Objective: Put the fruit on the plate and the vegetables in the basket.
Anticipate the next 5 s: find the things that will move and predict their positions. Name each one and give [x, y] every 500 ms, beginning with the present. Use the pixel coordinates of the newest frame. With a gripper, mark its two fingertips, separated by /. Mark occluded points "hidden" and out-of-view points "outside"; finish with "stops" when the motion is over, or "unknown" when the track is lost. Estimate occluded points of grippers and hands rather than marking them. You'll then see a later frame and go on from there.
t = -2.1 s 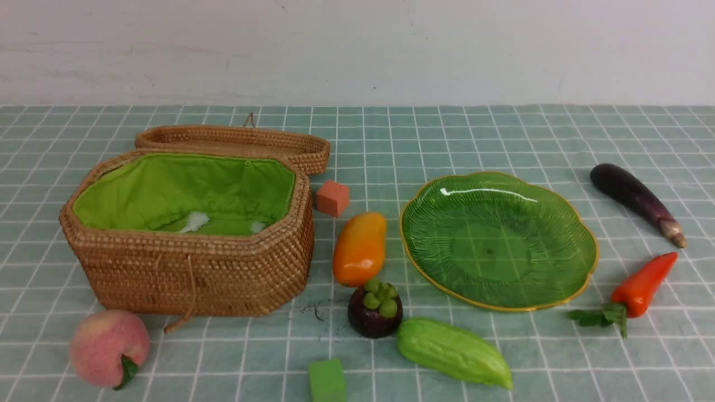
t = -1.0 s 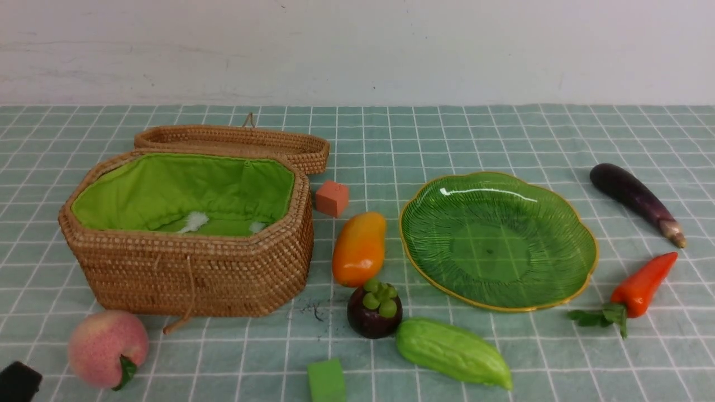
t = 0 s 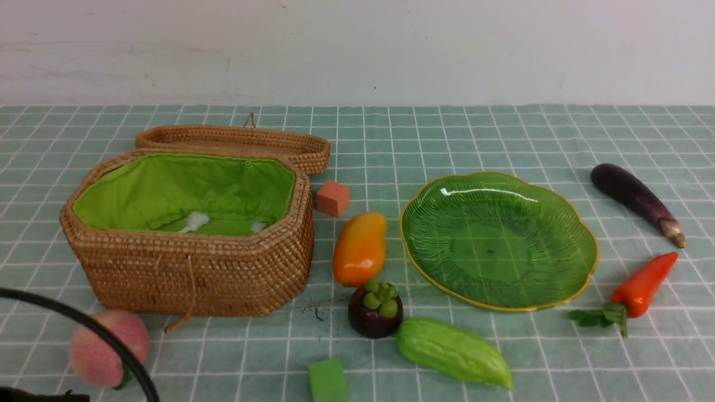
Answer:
pink peach: [109, 348] [109, 348] [105, 348] [101, 347] [97, 346] [96, 353] [95, 367] stops
robot's left gripper: outside outside [55, 333]/[96, 344] [73, 320]/[131, 349] [75, 320]/[122, 342] [75, 325]/[118, 345] [74, 325]/[74, 325] [67, 348]/[116, 367] [71, 345]/[121, 379] [71, 334]/[122, 363] [50, 328]/[107, 354]

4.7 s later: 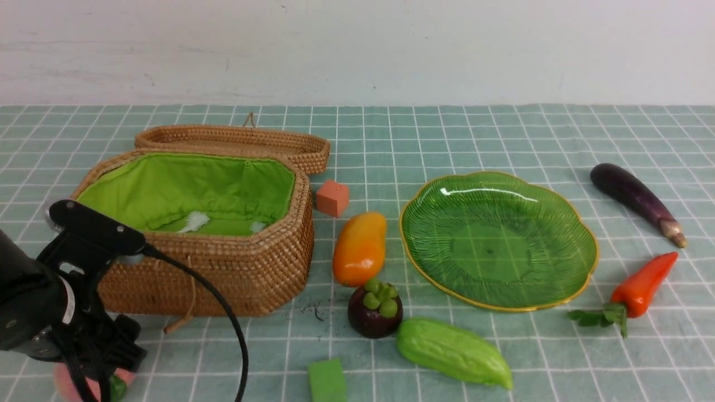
pink peach: [93, 370] [94, 369] [92, 366] [88, 364] [82, 364] [213, 323] [379, 271] [441, 254] [505, 228] [527, 214] [502, 242]
robot's left gripper: [58, 321]/[113, 349] [54, 342]/[110, 369] [54, 341]/[109, 365] [71, 345]/[122, 371] [56, 349]/[109, 368] [87, 338]/[141, 358] [344, 240]/[393, 270] [463, 202]/[505, 227] [469, 207]/[515, 234] [419, 186]/[446, 200] [365, 235]/[403, 260]

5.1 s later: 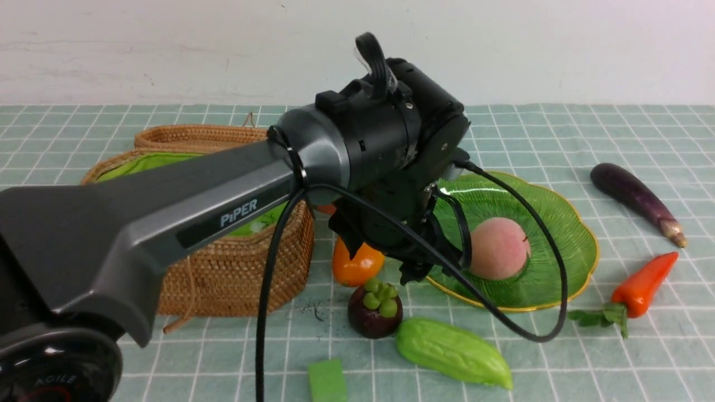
pink peach: [497, 248] [513, 271] [513, 269] [511, 269] [511, 269] [511, 269] [512, 269] [517, 269] stops
dark purple mangosteen: [375, 309] [375, 309] [375, 309] [373, 308] [399, 287] [443, 253] [469, 235] [469, 240] stops
orange mango: [360, 249] [360, 249] [360, 249] [360, 249] [360, 249] [360, 249] [359, 248] [357, 246] [355, 245] [352, 236] [352, 237]
robot's left gripper: [358, 245]/[403, 272] [366, 268]/[379, 317] [364, 255]/[369, 304] [388, 281]/[380, 327] [384, 289]/[377, 330] [437, 222]/[455, 264] [458, 224]/[489, 256] [420, 205]/[462, 238] [346, 225]/[382, 253] [341, 217]/[372, 248] [340, 219]/[370, 251]

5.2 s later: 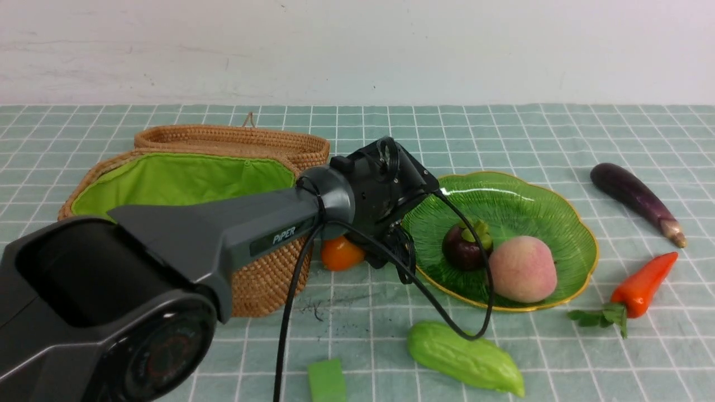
orange mango: [353, 239] [352, 234] [459, 193] [453, 201] [442, 210] stops
light green cucumber: [466, 357] [466, 357] [466, 357] [466, 357] [466, 357] [466, 357] [466, 357] [446, 334] [413, 295] [328, 263] [208, 236]
robot's left gripper: [342, 228]/[371, 257] [339, 223]/[370, 249] [450, 177]/[488, 201] [445, 178]/[485, 207] [432, 147]/[465, 167] [300, 74]/[300, 74] [74, 364]/[74, 364] [51, 379]/[51, 379] [54, 398]/[54, 398] stops
robot's right gripper: outside outside outside outside outside outside [511, 330]/[523, 320] [446, 377]/[470, 330] [446, 390]/[461, 353] [226, 153]/[255, 123] [182, 167]/[219, 122]

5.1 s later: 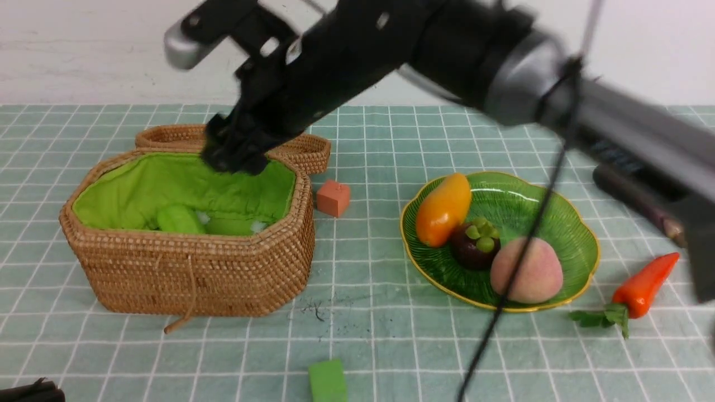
orange-red carrot with leaves: [635, 290] [635, 290] [635, 290] [633, 296] [672, 256] [398, 108] [278, 136] [217, 213] stops
robot's left gripper: [55, 400]/[55, 400] [55, 400]/[56, 400] outside outside outside outside [57, 378]/[59, 380] [57, 376]/[59, 378] [57, 375]/[60, 379] [56, 369]/[59, 373] [55, 368]/[59, 373]
robot's right gripper: [212, 159]/[247, 117] [577, 48]/[577, 48] [644, 261]/[687, 278] [606, 286]/[642, 301] [641, 267]/[678, 277] [398, 92]/[428, 76] [177, 135]/[202, 108] [249, 145]/[286, 108] [587, 57]/[588, 57] [669, 166]/[697, 163] [620, 202]/[655, 193]

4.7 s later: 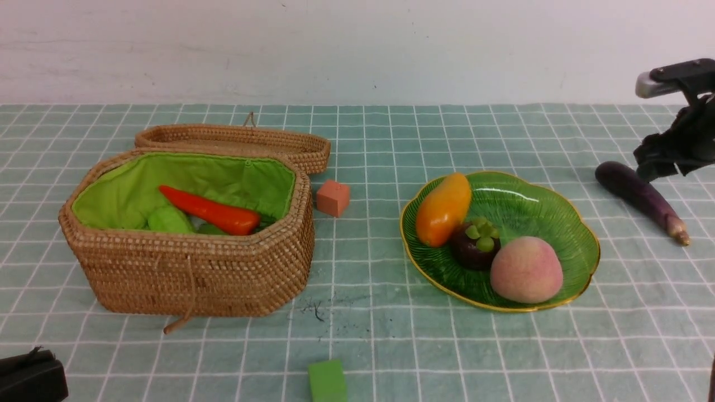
purple eggplant: [641, 200] [629, 199] [623, 192] [467, 37] [195, 84] [198, 135] [202, 186] [204, 223] stops
robot's left gripper: [56, 368]/[59, 373] [55, 367]/[60, 373] [49, 359]/[54, 366] [40, 348]/[47, 356] [36, 343]/[43, 351] [37, 344]/[44, 352] [37, 344]/[45, 353] [58, 386]/[59, 386] outside stops
robot's right gripper: [639, 177]/[676, 167] [614, 211]/[644, 203] [618, 207]/[642, 205] [434, 46]/[457, 37] [186, 108]/[212, 87] [176, 152]/[202, 128] [226, 118]/[256, 96] [527, 125]/[528, 125] [707, 346]/[709, 344] outside outside

